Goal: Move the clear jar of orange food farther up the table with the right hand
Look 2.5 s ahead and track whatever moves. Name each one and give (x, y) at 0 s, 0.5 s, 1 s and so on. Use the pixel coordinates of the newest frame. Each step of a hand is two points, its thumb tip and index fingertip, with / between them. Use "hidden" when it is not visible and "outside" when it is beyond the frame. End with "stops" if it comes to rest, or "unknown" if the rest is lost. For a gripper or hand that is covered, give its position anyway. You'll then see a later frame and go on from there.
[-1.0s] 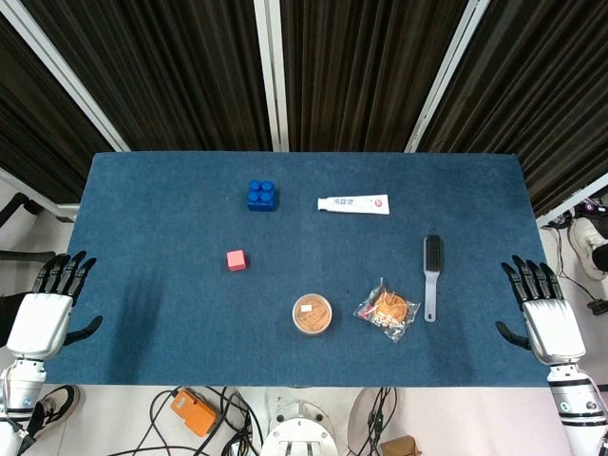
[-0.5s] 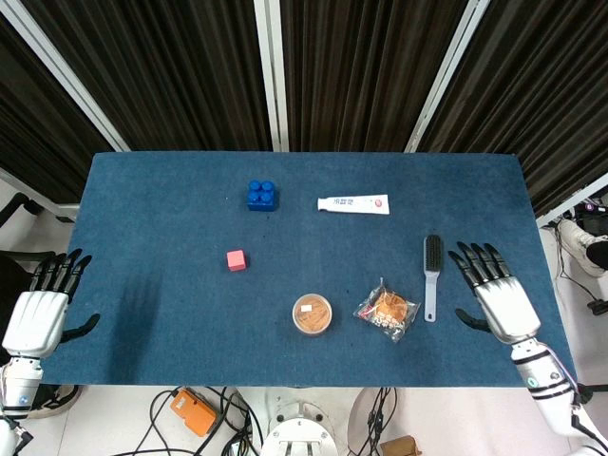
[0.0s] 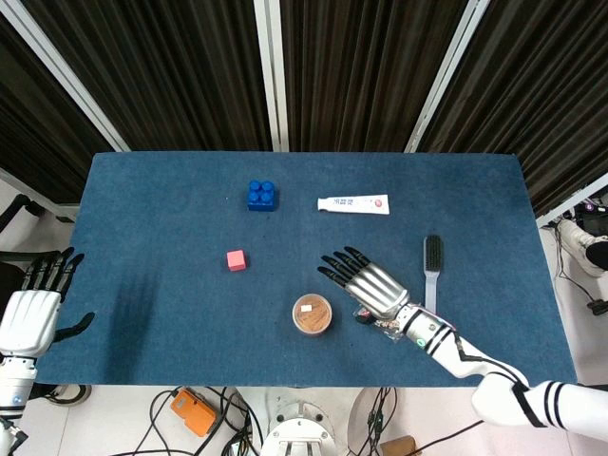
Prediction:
clear jar of orange food: (312, 314) (312, 314) (312, 312) (363, 236) (377, 256) (376, 253)
left robot hand: (93, 313)/(84, 254) (90, 313)/(80, 253) (80, 307)/(68, 250) (87, 308)/(76, 252) (89, 311)/(77, 253) (85, 311)/(72, 251)
right robot hand: (357, 318)/(318, 269) (335, 333)/(293, 288) (329, 328)/(295, 292) (370, 256)/(357, 214) (383, 276)/(367, 231) (438, 287)/(432, 230)
human hand: outside outside (6, 226)/(19, 227) (34, 218)/(49, 214) (14, 264)/(33, 255) outside

